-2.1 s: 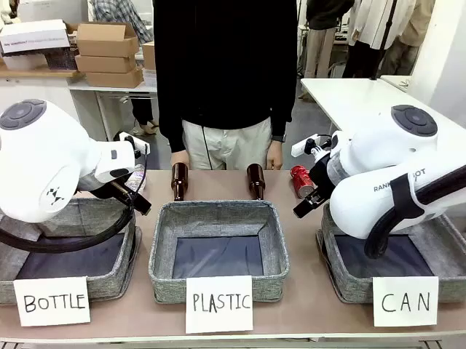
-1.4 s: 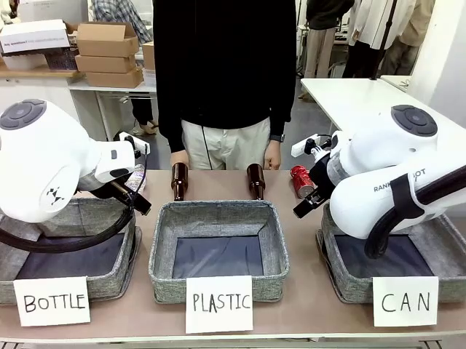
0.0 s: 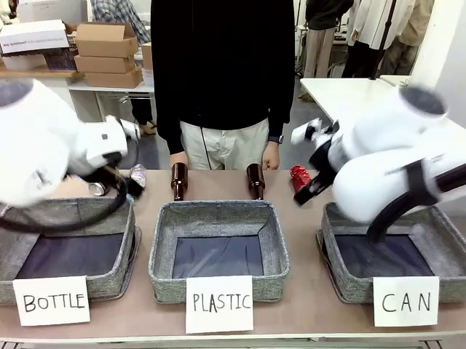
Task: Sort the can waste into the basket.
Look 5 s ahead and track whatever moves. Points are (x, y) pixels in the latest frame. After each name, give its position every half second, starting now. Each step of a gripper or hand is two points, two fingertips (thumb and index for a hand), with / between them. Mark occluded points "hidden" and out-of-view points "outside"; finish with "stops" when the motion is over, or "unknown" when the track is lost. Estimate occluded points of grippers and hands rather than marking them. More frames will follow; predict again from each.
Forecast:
brown glass bottle: (256, 182) (256, 182) (256, 182) (256, 182) (256, 182) (238, 109) (215, 12) (217, 9) (217, 7) (215, 7) (99, 86)
hand on the left: (186, 172)/(181, 180) (186, 172)/(180, 180) (186, 172)/(180, 180) (185, 172)/(179, 179) (183, 171)/(178, 178) (184, 170)/(178, 178) (188, 167)/(183, 175) (199, 157)/(197, 164) (208, 98)/(210, 106) (216, 6)/(221, 16) (115, 86)/(99, 94)
hand on the right: (264, 168)/(269, 172) (264, 168)/(268, 172) (264, 168)/(268, 172) (257, 151)/(258, 157) (248, 165)/(258, 171) (237, 106)/(240, 118) (226, 3)/(211, 24) (230, 1)/(212, 16) (230, 0)/(212, 11) (227, 0)/(212, 8) (249, 139)/(251, 144)
robot's left gripper: (142, 204)/(116, 190) (112, 147)/(75, 135) (111, 136)/(84, 144) outside outside outside (49, 118)/(29, 145) (81, 132)/(55, 149) outside outside outside
robot's right gripper: (320, 190)/(296, 206) (358, 132)/(328, 148) (368, 138)/(342, 131) (453, 143)/(453, 101) (448, 145)/(445, 105) (453, 146)/(451, 106) stops

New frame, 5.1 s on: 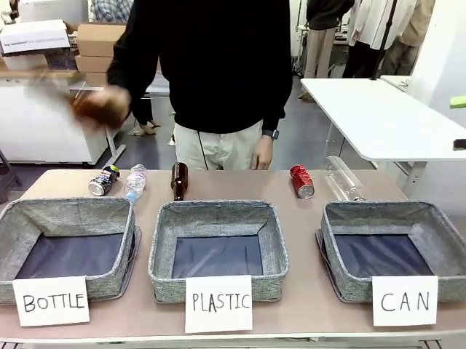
brown glass bottle: (76, 102) (75, 198) (78, 255) (83, 255) stops
large clear plastic bottle: (344, 180) (344, 180) (344, 180) (344, 180) (344, 180) (344, 180) (344, 180) (308, 121) (272, 61) (252, 103) (236, 171)
black Pepsi can: (104, 181) (104, 181) (104, 181) (104, 181) (104, 181) (104, 181) (104, 181) (104, 181) (104, 181) (97, 174) (87, 166)
hand on the left: (95, 102)/(75, 109) (92, 188)/(60, 195) (127, 206)/(101, 213) (178, 163)/(173, 169) (173, 171)/(167, 178) (176, 171)/(170, 179) (183, 171)/(178, 178) (183, 171)/(178, 178) (183, 171)/(178, 178) (181, 169)/(176, 176) (178, 167)/(174, 174)
hand on the right: (253, 167)/(259, 171) (256, 167)/(261, 171) (256, 167)/(262, 171) (252, 168)/(258, 172) (249, 167)/(255, 172) (254, 167)/(259, 171) (260, 163)/(264, 167) (254, 117)/(261, 124) (248, 72)/(257, 81) (239, 106)/(249, 120) (230, 159)/(240, 179)
robot's left gripper: outside outside outside outside (83, 153)/(54, 155) (80, 147)/(51, 148) (114, 166)/(89, 165) (118, 177)/(94, 176) (113, 187)/(106, 187) (111, 183)/(110, 183) (115, 180)/(105, 181)

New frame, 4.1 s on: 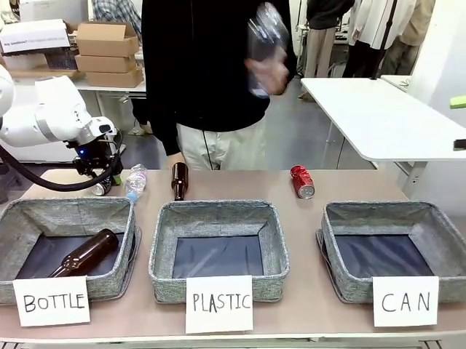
brown glass bottle: (179, 181) (179, 181) (179, 181) (179, 181) (179, 181) (179, 181) (179, 181) (179, 181) (190, 148) (201, 115) (213, 81)
large clear plastic bottle: (265, 49) (249, 117) (233, 184) (217, 252) stops
black Pepsi can: (104, 181) (95, 173) (85, 164) (76, 156) (75, 169) (92, 166) (108, 163) (125, 160) (205, 174) (285, 187) (365, 201)
hand on the left: (183, 171)/(178, 178) (180, 169)/(175, 176) (178, 167)/(173, 173) (175, 165)/(171, 171) (173, 166)/(168, 172) (172, 168)/(167, 174) (170, 170)/(165, 177) (168, 172)/(163, 179) (182, 144)/(179, 151) (195, 117)/(195, 123) (209, 89)/(211, 95)
hand on the right: (247, 63)/(256, 72) (238, 116)/(247, 132) (228, 170)/(238, 191) (219, 224)/(229, 251) (227, 198)/(238, 215) (235, 188)/(243, 201) (242, 178)/(249, 186) (250, 168)/(255, 172) outside outside outside
robot's left gripper: (113, 185)/(107, 185) (112, 183)/(109, 183) (114, 177)/(104, 177) (91, 154)/(80, 156) (83, 162)/(73, 165) (83, 162)/(73, 165) (81, 168)/(71, 170) (150, 163)/(143, 162) (315, 177)/(309, 170) (367, 207)/(359, 198) (391, 207)/(374, 192)
robot's right gripper: (452, 146)/(450, 105) (452, 146)/(450, 105) (452, 146)/(450, 105) (453, 145)/(450, 105) (453, 145)/(450, 105) outside outside stops

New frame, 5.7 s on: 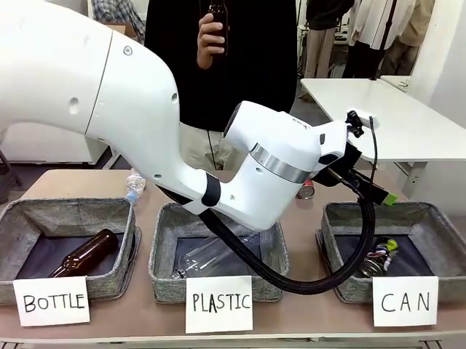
brown glass bottle: (217, 20) (216, 18) (214, 18) (211, 20) (199, 29) (103, 147) (49, 241) (52, 254) stops
small water bottle with blue cap: (135, 183) (135, 183) (135, 183) (135, 183) (135, 183) (135, 183) (135, 183) (135, 183) (135, 183) (135, 183) (154, 141)
black Pepsi can: (379, 257) (384, 259) (388, 260) stops
hand on the left: (212, 15)/(222, 26) (211, 13)/(221, 25) (208, 12)/(218, 24) (205, 14)/(216, 26) (205, 30)/(203, 37) (120, 144)/(96, 150) (66, 234)/(31, 240) (93, 229)/(64, 235) (136, 198)/(119, 204) (170, 173)/(163, 180) (181, 135)/(174, 143)
hand on the right: outside (260, 168)/(264, 172) (259, 168)/(263, 172) (258, 168)/(262, 172) (257, 168)/(262, 172) (258, 167)/(262, 171) (258, 166)/(262, 169) (256, 166)/(259, 169) (253, 167)/(257, 171) stops
robot's left gripper: (395, 200)/(371, 181) (384, 192)/(360, 174) (227, 135)/(198, 136) (38, 82)/(26, 120) (54, 88)/(39, 123) stops
robot's right gripper: outside outside (397, 127)/(396, 80) (323, 131)/(319, 80) (325, 136)/(320, 85) (325, 136)/(320, 85) (315, 154)/(297, 113) (310, 165)/(284, 136) (310, 165)/(284, 136) (318, 167)/(289, 145) (323, 169)/(293, 156)

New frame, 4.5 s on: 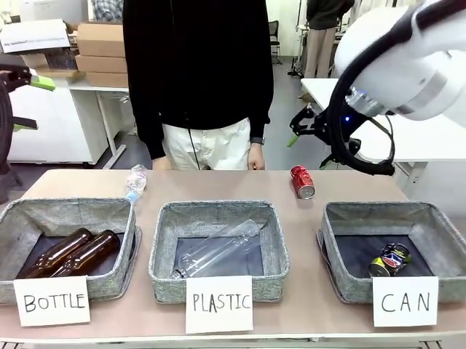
small water bottle with blue cap: (135, 183) (154, 141) (172, 99) (191, 57) (199, 4) (198, 6) (173, 204) (177, 243) stops
red soda can: (302, 182) (302, 182) (302, 182) (302, 182) (302, 182) (302, 182) (302, 182) (303, 182) (320, 183) (360, 183) (393, 188)
hand on the left: (170, 173)/(163, 180) (181, 135)/(174, 143) (193, 98)/(184, 106) (204, 60)/(195, 69) (209, 7)/(199, 4) (205, 7)/(197, 7) (187, 191)/(158, 201) (196, 197)/(171, 208) (191, 153)/(175, 164) (181, 164)/(171, 173) (174, 172)/(168, 180)
hand on the right: (250, 168)/(256, 172) (252, 168)/(257, 172) (253, 168)/(258, 172) (254, 168)/(259, 172) (255, 168)/(259, 172) (256, 168)/(261, 172) (259, 167)/(264, 170) (261, 167)/(265, 170) (259, 168)/(263, 171) (255, 168)/(259, 172) (251, 169)/(256, 173)
robot's right gripper: (318, 167)/(289, 145) (323, 169)/(293, 156) (323, 169)/(293, 156) (323, 171)/(293, 162) (318, 177)/(288, 168) (317, 181)/(290, 180) (312, 192)/(292, 192) (302, 191)/(297, 191) (307, 189)/(295, 189) (348, 169)/(333, 169) (403, 207)/(384, 206)

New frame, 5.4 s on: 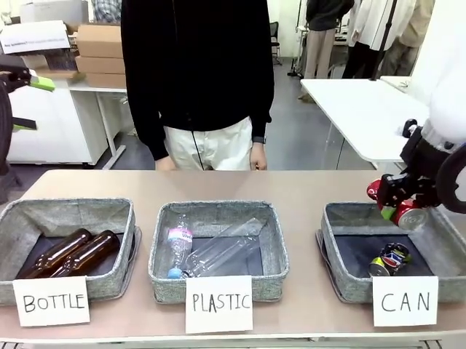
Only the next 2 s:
black Pepsi can: (389, 261) (415, 265) stops
red soda can: (397, 204) (356, 250) (363, 257) stops
hand on the left: (174, 172)/(168, 180) (180, 172)/(174, 180) (186, 172)/(180, 180) stops
robot's right gripper: (406, 218)/(384, 216) (411, 215)/(378, 214) (415, 212)/(375, 211) (378, 189)/(350, 159) (366, 164)/(353, 121)

